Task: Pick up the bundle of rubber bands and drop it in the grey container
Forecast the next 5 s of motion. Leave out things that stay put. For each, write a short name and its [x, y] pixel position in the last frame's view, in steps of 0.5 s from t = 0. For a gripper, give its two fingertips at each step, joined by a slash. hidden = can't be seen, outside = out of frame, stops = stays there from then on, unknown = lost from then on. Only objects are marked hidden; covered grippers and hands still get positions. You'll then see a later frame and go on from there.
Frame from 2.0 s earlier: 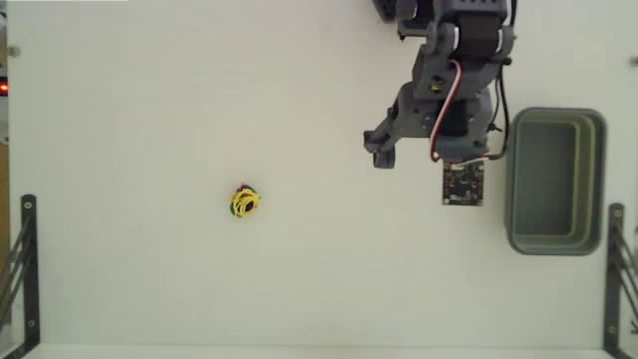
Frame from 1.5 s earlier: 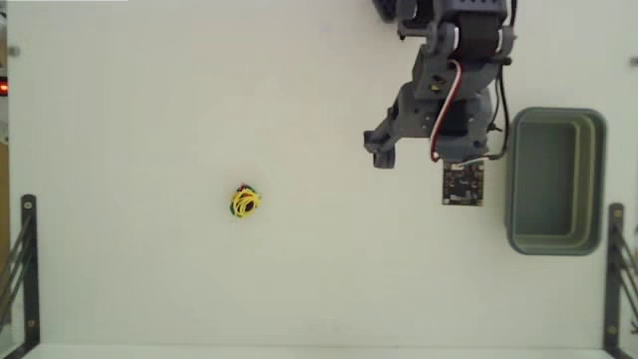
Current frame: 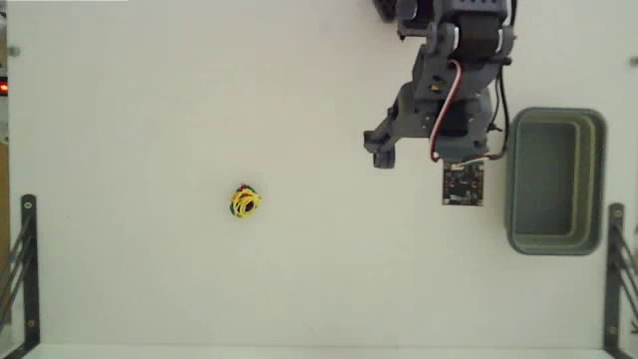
gripper: [434, 156]/[430, 74] [434, 156]/[430, 74] [434, 156]/[430, 74] [434, 156]/[430, 74] [434, 156]/[430, 74] [434, 156]/[430, 74] [430, 155]/[428, 74] [399, 151]/[413, 73] [368, 142]/[397, 69] [340, 128]/[384, 63] [326, 118]/[376, 58]

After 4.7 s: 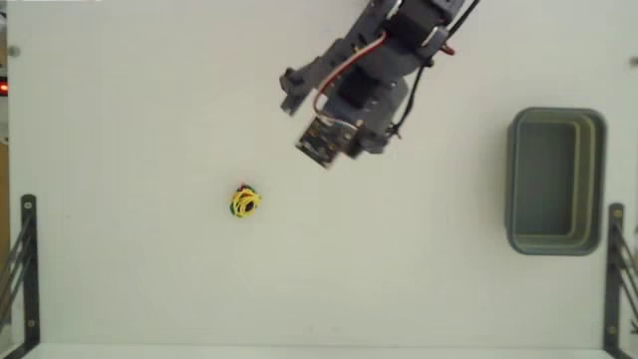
gripper: [329, 121]/[378, 59] [326, 118]/[376, 58] [326, 118]/[376, 58] [326, 118]/[376, 58] [323, 121]/[374, 60] [312, 136]/[364, 74] [300, 151]/[353, 88] [289, 165]/[342, 102] [281, 176]/[335, 112] [274, 186]/[327, 122] [267, 195]/[321, 131]

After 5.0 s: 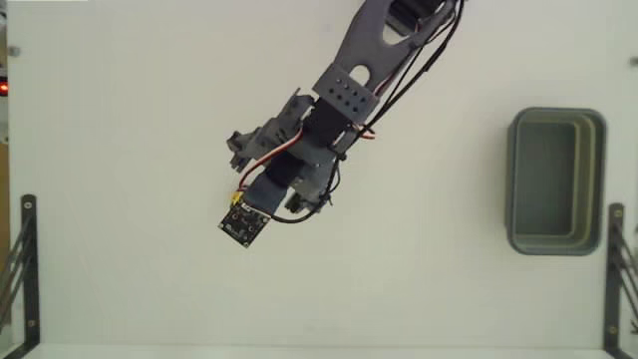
gripper: [267, 195]/[321, 131] [261, 203]/[315, 139] [254, 213]/[307, 149] [245, 224]/[299, 159] [242, 228]/[296, 163] stops

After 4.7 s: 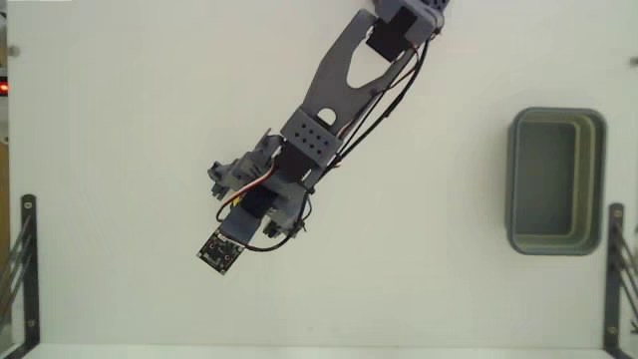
gripper: [242, 227]/[294, 165] [242, 227]/[294, 166] [242, 228]/[292, 169] [242, 228]/[289, 171] [242, 228]/[287, 174] [242, 228]/[285, 177] [242, 229]/[282, 180] [241, 229]/[280, 183] [241, 229]/[277, 186] [241, 229]/[275, 189] [241, 230]/[272, 192]

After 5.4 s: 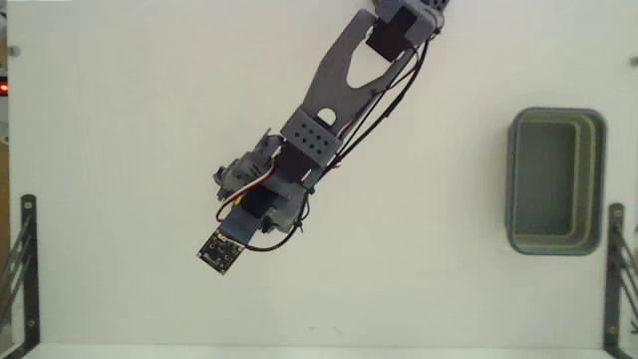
gripper: [241, 230]/[270, 195] [241, 230]/[267, 198] [240, 230]/[264, 202] [240, 230]/[262, 204] [240, 231]/[259, 208] [240, 231]/[257, 211] [240, 231]/[254, 214] [240, 231]/[252, 216] [240, 231]/[250, 219] [240, 230]/[247, 222] [240, 230]/[246, 223]

